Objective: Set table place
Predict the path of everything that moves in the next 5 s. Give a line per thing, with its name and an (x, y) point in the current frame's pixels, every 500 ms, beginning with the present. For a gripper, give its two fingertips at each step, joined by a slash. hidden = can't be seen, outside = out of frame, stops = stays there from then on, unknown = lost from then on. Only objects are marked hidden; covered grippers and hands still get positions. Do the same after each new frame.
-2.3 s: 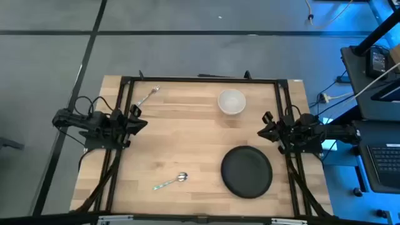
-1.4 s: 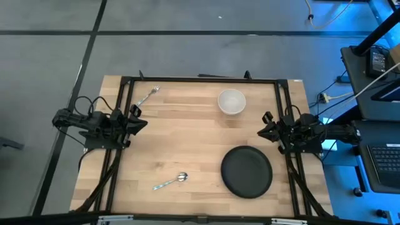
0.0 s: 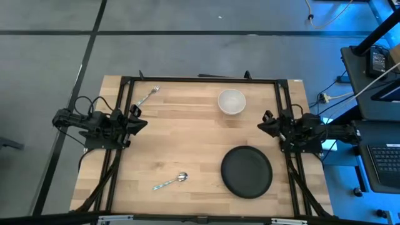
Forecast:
robot's left gripper: (147, 123)/(146, 123) (128, 109)/(128, 110) (104, 96)/(103, 96) (113, 88)/(112, 89) (119, 78)/(119, 82) stops
robot's right gripper: (259, 126)/(258, 125) (283, 99)/(282, 99) (265, 93)/(265, 91) (260, 93)/(260, 92) (238, 101)/(237, 100) (235, 99)/(235, 98) (231, 99)/(231, 97) (230, 99)/(230, 98) (230, 100)/(230, 99) (231, 99)/(232, 90) (231, 99)/(232, 89)

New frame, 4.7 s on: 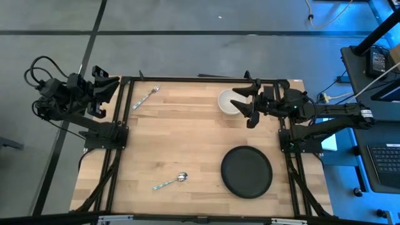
robot's right gripper: (230, 100)/(232, 89) (230, 103)/(230, 95) (236, 134)/(240, 132) (248, 143)/(252, 138) (255, 149)/(259, 143) (254, 151)/(260, 144) (254, 151)/(259, 145) (250, 151)/(256, 145) (250, 150)/(255, 145) (250, 148)/(252, 146) (250, 149)/(252, 147)

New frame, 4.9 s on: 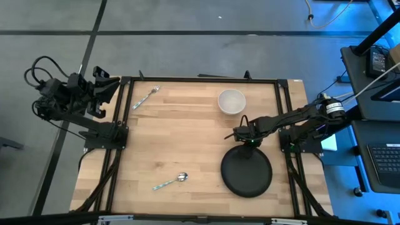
black plate: (246, 171) (234, 166) (213, 154) (209, 152) (204, 149) stops
robot's right gripper: (250, 149)/(252, 146) (249, 149)/(249, 149) (230, 136)/(230, 136) (222, 123)/(222, 123) (221, 130)/(221, 130) (222, 137)/(222, 137) (222, 137)/(223, 136) (221, 137)/(224, 136) (221, 137)/(224, 136) (221, 138)/(223, 137) (223, 135)/(225, 134)

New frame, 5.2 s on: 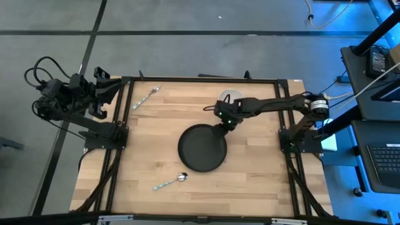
robot's right gripper: (219, 133)/(221, 132) (230, 117)/(232, 115) (229, 110)/(230, 108) (225, 113)/(227, 110) (223, 110)/(225, 107) (217, 108)/(220, 105) (224, 112)/(226, 108) (223, 112)/(225, 109) stops

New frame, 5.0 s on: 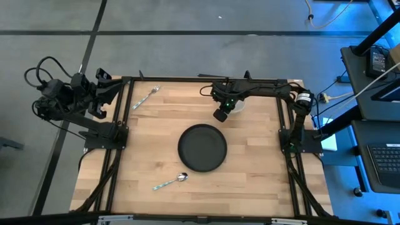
white bowl: (231, 101) hidden hidden hidden (203, 142) stops
robot's right gripper: (224, 111)/(224, 111) (212, 111)/(212, 111) (205, 129)/(205, 128) (210, 151)/(210, 151) (211, 156)/(211, 156) (208, 157)/(208, 157) (211, 158)/(211, 158) (210, 159)/(209, 157) stops

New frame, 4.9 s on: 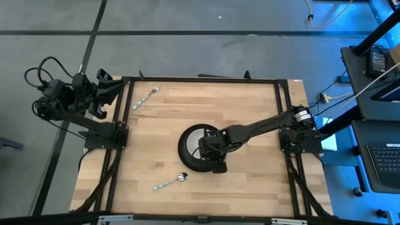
robot's left gripper: (123, 81)/(123, 85) (123, 81)/(123, 85) (139, 94)/(139, 96) (148, 107)/(149, 109) (145, 114)/(146, 116) (153, 108)/(155, 110) (150, 96)/(152, 98) (145, 98)/(147, 99) stops
robot's right gripper: (209, 158)/(208, 156) (212, 153)/(212, 151) (210, 128)/(210, 125) (210, 121)/(210, 119) (209, 119)/(209, 116) stops

